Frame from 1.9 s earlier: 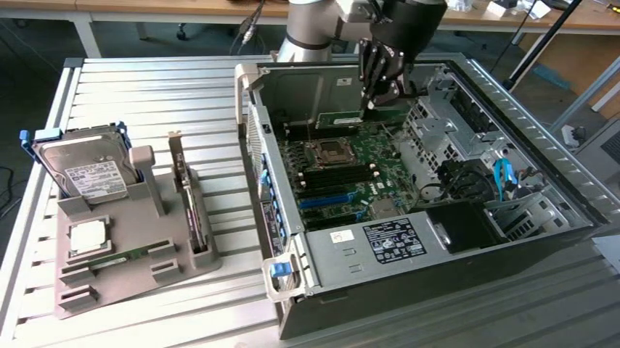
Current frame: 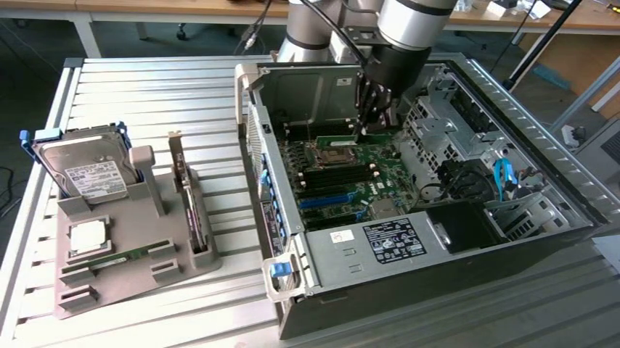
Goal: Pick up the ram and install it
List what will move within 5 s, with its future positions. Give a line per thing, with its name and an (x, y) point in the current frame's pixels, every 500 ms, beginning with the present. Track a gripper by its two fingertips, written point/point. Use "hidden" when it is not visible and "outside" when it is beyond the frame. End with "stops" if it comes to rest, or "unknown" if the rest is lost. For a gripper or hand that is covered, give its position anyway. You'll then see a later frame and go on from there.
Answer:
green RAM stick: (356, 140) (354, 145) (353, 150) (351, 155) (349, 160) (345, 164) (343, 167) (342, 169) stops
gripper: (364, 131)/(364, 133) (362, 137)/(362, 138) (360, 142)/(360, 144) (358, 146)/(358, 148) (356, 150)/(357, 152) (355, 154)/(356, 155) (354, 157)/(354, 159) (352, 160)/(353, 161) stops

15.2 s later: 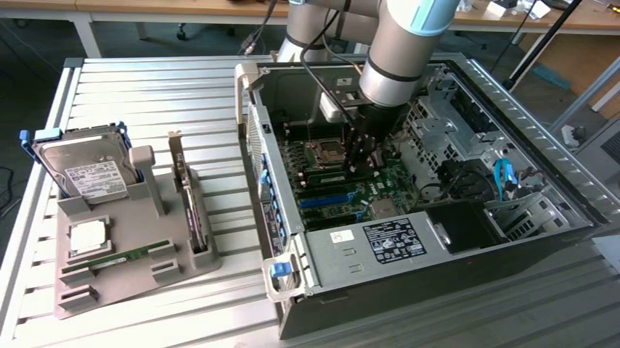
gripper: (351, 165)/(354, 170) (352, 163)/(355, 168) (352, 161)/(354, 165) (354, 161)/(354, 162) (358, 152)/(358, 152) (362, 151)/(363, 151) (375, 149)/(376, 149) (385, 148)/(386, 148) (384, 152)/(384, 153) (381, 157)/(381, 157) (379, 162)/(379, 162)

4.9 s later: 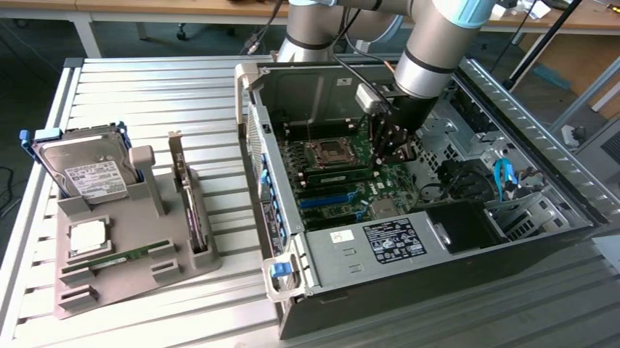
gripper: (379, 162)/(379, 162) (379, 162)/(379, 162) (379, 163)/(379, 163) (379, 162)/(379, 163) (381, 159)/(381, 160) (379, 158)/(379, 159) (367, 160)/(367, 160) (353, 162)/(354, 162) (346, 164)/(346, 164) stops

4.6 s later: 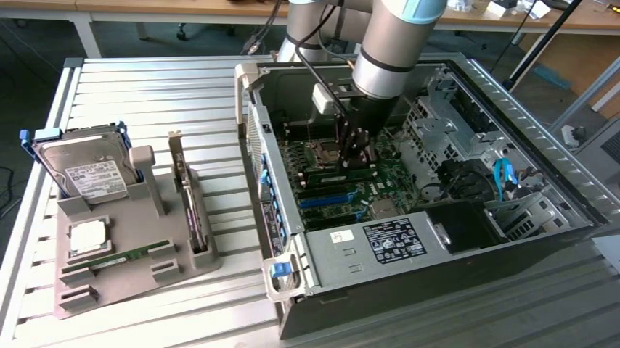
gripper: (345, 165)/(345, 166) (344, 167)/(344, 167) (344, 168)/(344, 168) (344, 167)/(345, 167) (347, 159)/(347, 160) (350, 150)/(350, 150) stops

